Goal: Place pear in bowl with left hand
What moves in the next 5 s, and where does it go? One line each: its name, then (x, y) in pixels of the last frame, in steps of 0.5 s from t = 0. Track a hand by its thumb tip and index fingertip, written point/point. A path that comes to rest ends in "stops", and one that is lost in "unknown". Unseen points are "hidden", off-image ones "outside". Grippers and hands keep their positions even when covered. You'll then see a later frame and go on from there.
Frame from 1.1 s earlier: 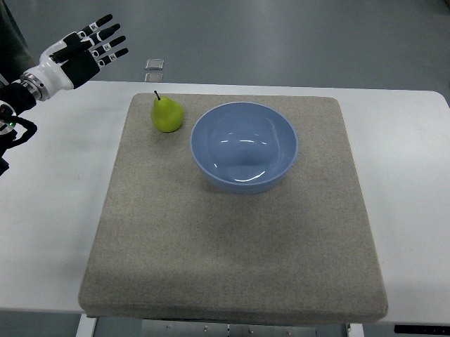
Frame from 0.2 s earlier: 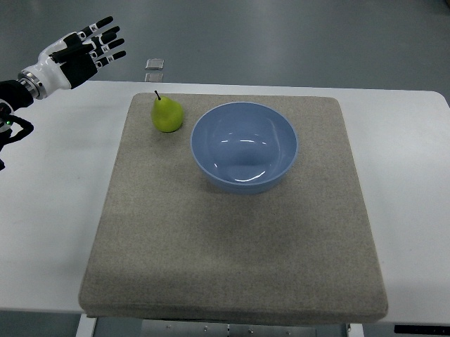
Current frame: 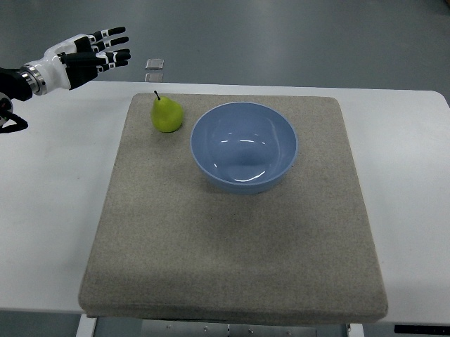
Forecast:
green pear: (167, 114) (167, 114) (167, 114) (167, 114) (167, 114) (167, 109) (165, 96) (176, 82) (223, 104) (247, 138) (238, 150)
black and white robot hand: (129, 55)/(124, 29) (134, 87)/(139, 45) (148, 109)/(164, 64) (155, 127)/(175, 84) (158, 133)/(177, 90) (159, 130)/(177, 89) (159, 116)/(176, 79) (169, 103)/(188, 67) (211, 127)/(240, 88) (234, 156)/(267, 120) (226, 156)/(265, 109)

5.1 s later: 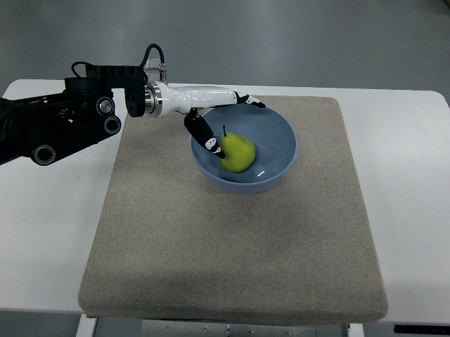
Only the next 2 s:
green pear: (236, 152) (250, 160) (247, 151) stops
black and white robot hand: (224, 157)/(265, 107) (203, 103)/(221, 45) (162, 50)/(157, 8) (143, 37)/(138, 12) (143, 46)/(142, 23)

